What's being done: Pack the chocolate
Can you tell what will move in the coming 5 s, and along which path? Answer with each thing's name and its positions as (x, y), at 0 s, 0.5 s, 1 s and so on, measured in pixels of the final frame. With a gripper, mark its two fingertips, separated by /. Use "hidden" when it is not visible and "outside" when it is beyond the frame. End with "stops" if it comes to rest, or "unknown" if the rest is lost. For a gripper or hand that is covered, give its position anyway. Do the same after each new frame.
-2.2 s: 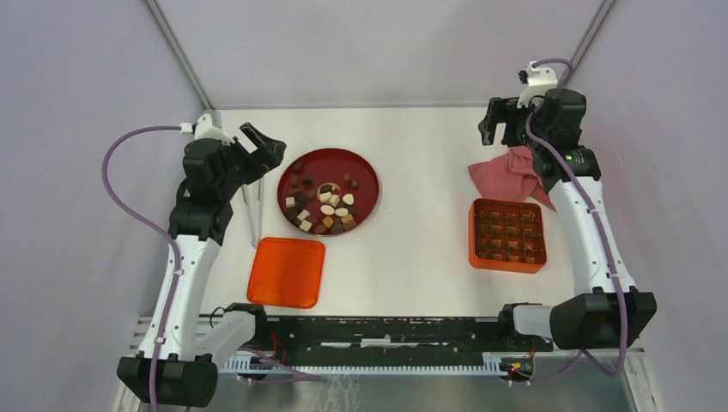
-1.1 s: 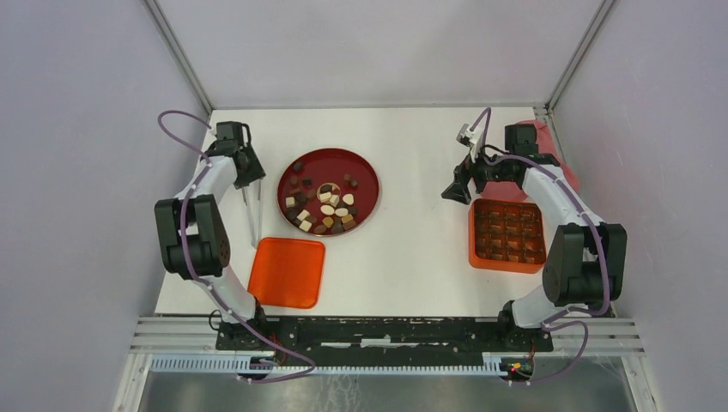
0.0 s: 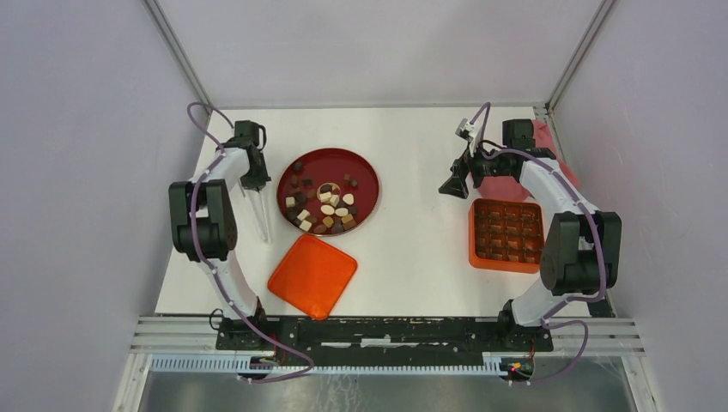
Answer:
metal tongs with white handle: (257, 201) (301, 154) (369, 135) (398, 142) (404, 141) (397, 137) (394, 136) (397, 136) (400, 136) (408, 142) (413, 135)
robot's left gripper: (259, 188)/(259, 188) (318, 143)/(318, 143) (385, 134)/(385, 134) (407, 149)/(407, 149) (413, 147)/(413, 147) (403, 138)/(403, 138) (401, 142)/(401, 142) (405, 145)/(405, 145) (408, 146)/(408, 146) (418, 146)/(418, 146) (418, 133)/(417, 141)
robot's right gripper: (439, 189)/(449, 170) (423, 184)/(432, 154) (416, 142)/(427, 118) (405, 144)/(412, 120) (408, 137)/(423, 111) (409, 161)/(419, 133) (393, 161)/(399, 139) (379, 144)/(380, 140) (385, 142)/(385, 142) (389, 142)/(389, 142) (393, 134)/(393, 134)

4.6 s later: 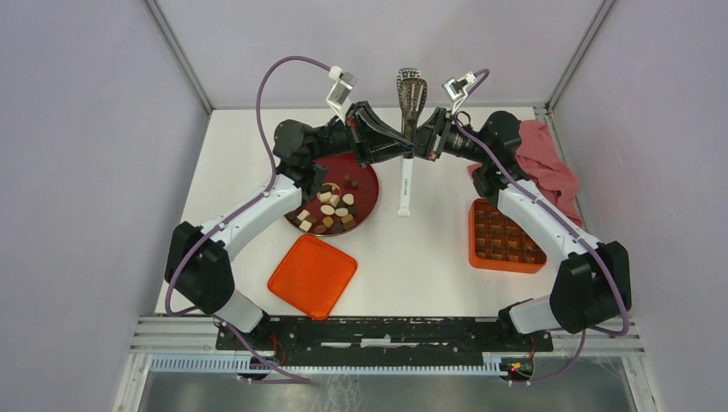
metal tongs with white handle: (408, 142) (415, 133) (426, 117) (434, 106) (435, 105) (432, 106) (429, 111) (427, 112) (428, 114) (430, 120) (431, 123)
robot's left gripper: (418, 145)/(418, 145) (414, 129)/(413, 142) (359, 143)/(367, 177) (407, 146)/(412, 171) (437, 144)/(440, 172) (443, 144)/(446, 164) (447, 141)/(449, 157) (447, 142)/(448, 153) (449, 148)/(448, 158) (451, 136)/(451, 153) (452, 135)/(452, 150)
robot's right gripper: (390, 142)/(390, 142) (395, 132)/(395, 132) (407, 119)/(407, 119) (409, 109)/(409, 109) (409, 109)/(409, 109) (408, 108)/(408, 108) (404, 113)/(404, 113) (404, 114)/(404, 113) (412, 99)/(412, 96) (415, 101)/(415, 101) (416, 102)/(416, 102)

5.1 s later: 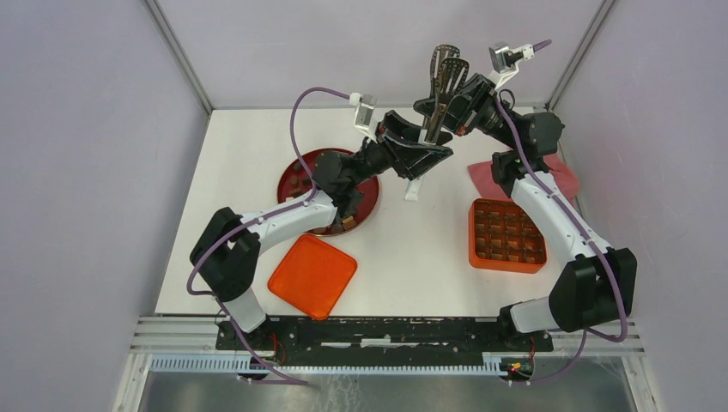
metal tongs with white handle: (431, 123) (430, 124) (431, 123) (430, 127) (429, 127) (424, 127) (421, 126) (423, 128) (424, 134) (421, 129) (415, 125)
robot's left gripper: (452, 135)/(453, 149) (452, 137)/(453, 149) (452, 138)/(453, 155) (451, 141)/(453, 155) (450, 142)/(452, 153) (447, 142)/(446, 151) (446, 140)/(444, 148) (450, 141)/(449, 148) (450, 145)/(449, 151) (443, 142)/(442, 148) (433, 142)/(432, 148)

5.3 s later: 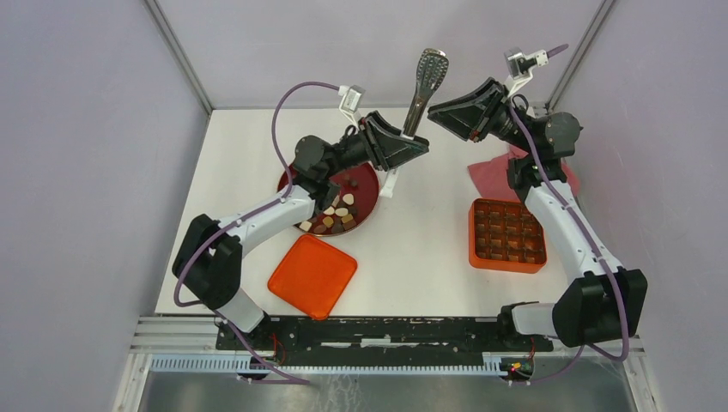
metal tongs with white handle: (411, 124) (407, 123) (406, 124) (410, 126) (412, 128) (413, 130) (418, 128) (426, 120) stops
robot's left gripper: (428, 141)/(428, 146) (427, 139)/(427, 144) (430, 141)/(429, 145) (431, 143)/(429, 148) (436, 148)/(432, 153) (436, 151)/(433, 155) (437, 144)/(436, 152) (436, 130)/(440, 141) (444, 125)/(446, 137) (447, 131)/(448, 141) (448, 134)/(448, 140)
robot's right gripper: (429, 112)/(429, 108) (422, 113)/(423, 107) (409, 112)/(410, 108) (415, 106)/(417, 99) (404, 102)/(406, 96) (398, 104)/(401, 98) (405, 100)/(405, 100) (416, 85)/(416, 85) stops

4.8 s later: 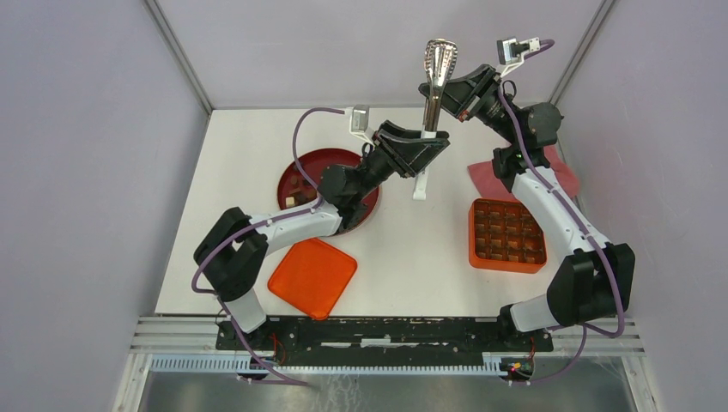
metal tongs with white handle: (430, 120) (425, 120) (409, 114) (377, 134) (337, 183) (327, 195) (330, 191) stops
robot's left gripper: (448, 134)/(449, 141) (442, 132)/(442, 136) (427, 126)/(425, 129) (388, 131)/(391, 128) (339, 192)/(350, 188) (324, 213)/(335, 211) (330, 195)/(342, 194) (329, 200)/(340, 200) stops
robot's right gripper: (421, 84)/(421, 84) (426, 84)/(426, 81) (434, 93)/(434, 86) (457, 101)/(462, 94) (455, 147)/(463, 139) (451, 176)/(459, 169) (451, 177)/(459, 169) (450, 177)/(458, 170) (451, 179)/(459, 172) (455, 188)/(464, 181) (457, 192)/(467, 184)

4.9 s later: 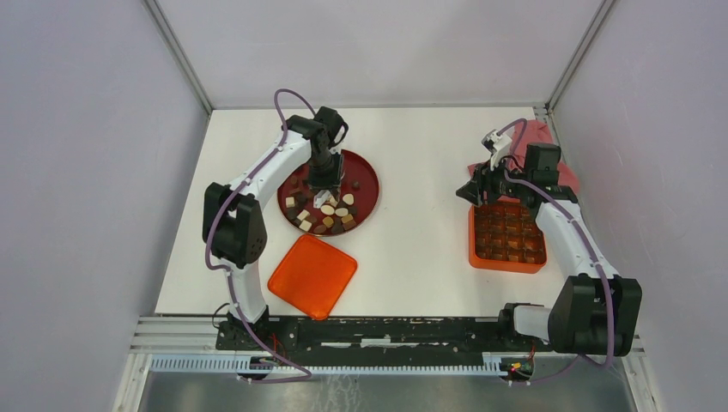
orange compartment box: (507, 236) (507, 236) (507, 236) (507, 236) (507, 236) (507, 236) (507, 236) (507, 236) (502, 233) (455, 220) (439, 216)
robot's right gripper: (457, 191)/(467, 184) (457, 192)/(467, 184) (457, 192)/(467, 184) (457, 192)/(467, 184) (458, 192)/(467, 184) (458, 193)/(467, 185) (473, 190)/(476, 188) (486, 211)/(486, 211) (474, 216)/(474, 216) (428, 205)/(428, 205) (411, 182)/(411, 182)

